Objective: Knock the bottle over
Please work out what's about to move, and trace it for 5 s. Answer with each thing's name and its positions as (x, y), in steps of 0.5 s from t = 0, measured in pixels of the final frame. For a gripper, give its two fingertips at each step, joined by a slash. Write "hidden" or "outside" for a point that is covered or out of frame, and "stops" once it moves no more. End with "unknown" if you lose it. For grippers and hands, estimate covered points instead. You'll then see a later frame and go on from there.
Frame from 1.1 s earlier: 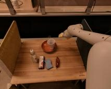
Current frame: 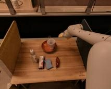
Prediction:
robot's right gripper: (59, 37)/(67, 38) (59, 37)/(66, 38) (62, 38)/(64, 38) (64, 39)/(64, 39) (59, 44)/(59, 44) (51, 50)/(52, 50) (51, 50)/(52, 50) (50, 54)/(50, 54) (42, 60)/(43, 59) (31, 64)/(31, 64) (28, 59)/(29, 59)

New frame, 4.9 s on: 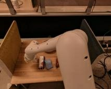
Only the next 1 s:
clear plastic bottle with white cap: (34, 56) (34, 54) (25, 55)
robot's right gripper: (27, 63)/(28, 62) (36, 49)/(37, 49) (48, 40)/(49, 40)

